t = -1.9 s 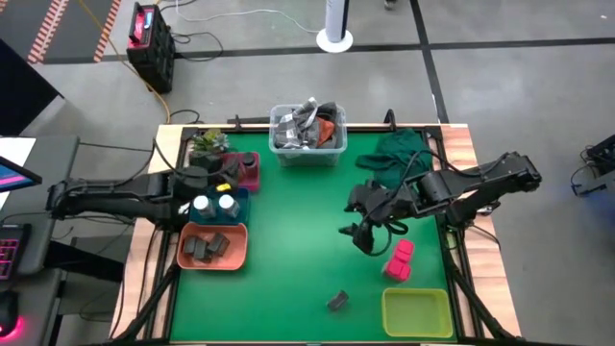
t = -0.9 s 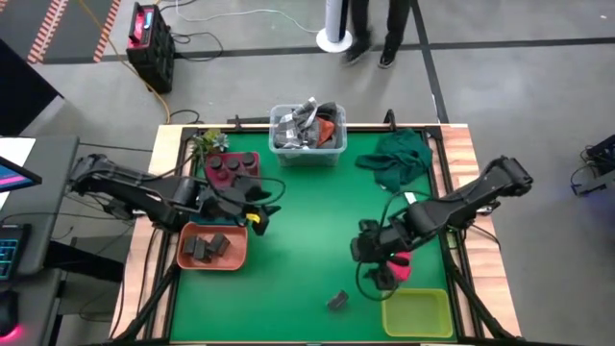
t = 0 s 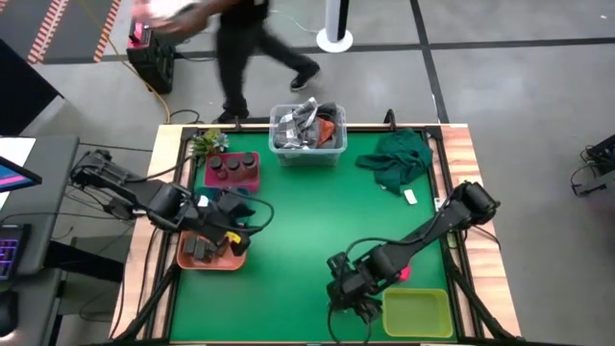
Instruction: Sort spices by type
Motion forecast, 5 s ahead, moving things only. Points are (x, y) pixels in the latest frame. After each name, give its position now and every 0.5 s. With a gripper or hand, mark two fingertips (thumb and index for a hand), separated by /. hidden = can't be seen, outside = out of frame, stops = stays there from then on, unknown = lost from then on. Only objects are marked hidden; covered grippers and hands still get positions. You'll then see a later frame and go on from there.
small black spice box: hidden hidden hidden hidden hidden hidden hidden (318, 269) (316, 268) (304, 263) (290, 251)
robot's left gripper: (256, 214)/(263, 227) (254, 221)/(260, 235) (250, 237)/(254, 252) (248, 244)/(251, 260) (261, 261)/(264, 278) (265, 256)/(269, 273) (270, 246)/(275, 261) (271, 242)/(277, 257) (271, 243)/(276, 258) (278, 243)/(282, 259) (282, 242)/(285, 261)
robot's right gripper: (348, 306)/(336, 286) (347, 308)/(336, 289) (344, 304)/(334, 287) (343, 303)/(336, 291) (328, 283)/(327, 276) (323, 272)/(322, 268) (336, 278)/(333, 257) (329, 278)/(327, 258) (326, 271)/(325, 258) (310, 264)/(310, 253) (298, 253)/(298, 242)

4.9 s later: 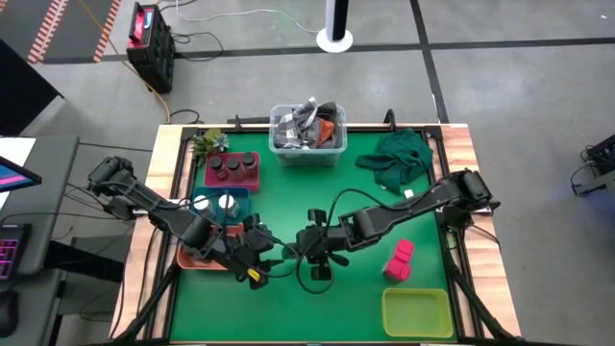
small black spice box: (291, 251) (287, 251) (286, 252) (284, 251) (270, 247) (250, 244) (230, 241) (229, 240) (230, 242) stops
robot's left gripper: (280, 243)/(283, 260) (284, 231)/(288, 254) (287, 235)/(290, 256) (289, 242)/(290, 254) (284, 242)/(286, 251) (243, 239)/(248, 246) (225, 236)/(231, 240) (226, 232)/(232, 236) (226, 234)/(236, 241) (224, 230)/(236, 242) (231, 225)/(243, 236)
robot's right gripper: (299, 254)/(299, 243) (294, 254)/(294, 242) (293, 256)/(294, 244) (291, 255)/(292, 243) (292, 257)/(292, 239) (303, 250)/(306, 229) (302, 253)/(305, 231) (306, 254)/(309, 233) (324, 260)/(326, 238) (352, 249)/(356, 228) (382, 257)/(395, 242)

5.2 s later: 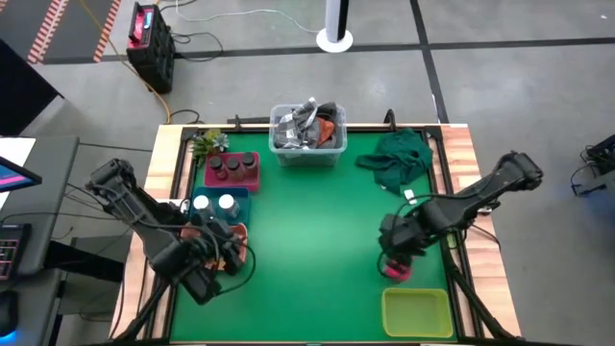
robot's left gripper: (234, 222)/(245, 236) (242, 210)/(253, 225) (242, 210)/(253, 225) (242, 209)/(253, 224) (242, 207)/(253, 222) (242, 209)/(252, 224) (242, 209)/(252, 224) (242, 209)/(252, 224) (241, 204)/(252, 219) (238, 197)/(249, 211) (239, 193)/(250, 208)
robot's right gripper: (395, 258)/(404, 241) (412, 256)/(399, 239) (423, 256)/(406, 236) (419, 255)/(400, 237) (415, 249)/(396, 233) (412, 252)/(391, 239) (409, 255)/(393, 246) (408, 252)/(396, 242) (400, 244)/(390, 231) (410, 263)/(401, 247) (430, 305)/(423, 286)

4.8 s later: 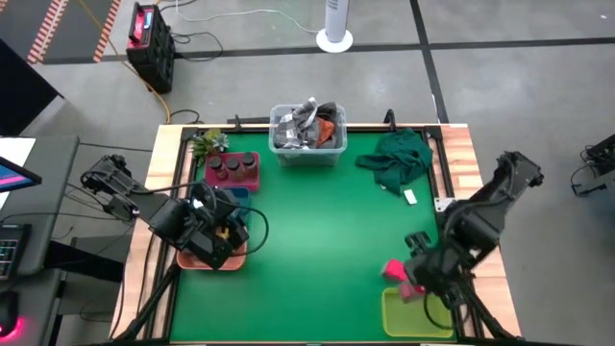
pink-lidded spice container: (412, 289) (425, 305) hidden hidden hidden (412, 305) (402, 309) (394, 312) stops
robot's left gripper: (238, 195)/(249, 209) (246, 193)/(256, 208) (249, 184)/(260, 200) (252, 182)/(261, 199) (251, 183)/(261, 200) (250, 183)/(260, 201) (250, 185)/(259, 203) (249, 187)/(258, 205) (250, 190)/(259, 208) (249, 198)/(257, 216) (248, 199)/(256, 216)
robot's right gripper: (425, 291)/(415, 274) (437, 319)/(435, 300) (430, 321)/(441, 310) (437, 317)/(451, 310) (429, 316)/(444, 310) (417, 317)/(432, 312) (395, 312)/(410, 309) (388, 318)/(409, 312) (404, 282)/(422, 266) (395, 270)/(403, 248) (394, 278)/(401, 256)

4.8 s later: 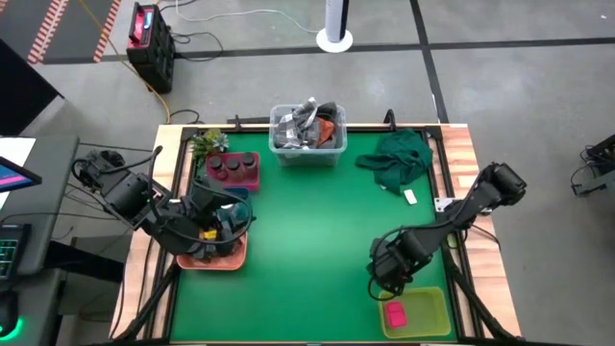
pink-lidded spice container: hidden hidden hidden (445, 311) hidden hidden hidden (429, 310) stops
robot's left gripper: (248, 199)/(256, 217) (248, 199)/(256, 216) (248, 199)/(256, 216) (248, 193)/(256, 210) (251, 188)/(260, 206) (252, 192)/(260, 211) (251, 193)/(259, 211) (251, 192)/(259, 211) (256, 201)/(261, 222) (249, 200)/(252, 213) (242, 181)/(244, 190)
robot's right gripper: (392, 275)/(400, 253) (395, 277)/(400, 258) (397, 269)/(404, 256) (434, 291)/(444, 280) (431, 320)/(444, 312) (419, 314)/(434, 309) (421, 317)/(438, 311) (434, 288)/(451, 282) (393, 228)/(401, 223) (391, 199)/(386, 193) (402, 170)/(400, 163)

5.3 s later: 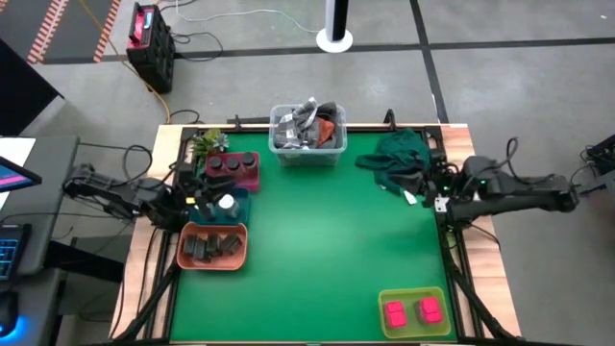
human hand: outside outside outside outside outside outside outside outside outside (0, 319)/(12, 309) (0, 311)/(10, 295)
robot's left gripper: (237, 176)/(237, 183) (227, 172)/(228, 178) (225, 174)/(227, 179) (226, 177)/(229, 183) (227, 179)/(229, 185) (226, 182)/(231, 193) (226, 183)/(231, 196) stops
robot's right gripper: (388, 175)/(387, 171) (383, 164)/(382, 161) (383, 165)/(383, 164) (383, 170)/(383, 170) (383, 173)/(383, 173) (393, 163)/(393, 163) (391, 171)/(392, 170) stops

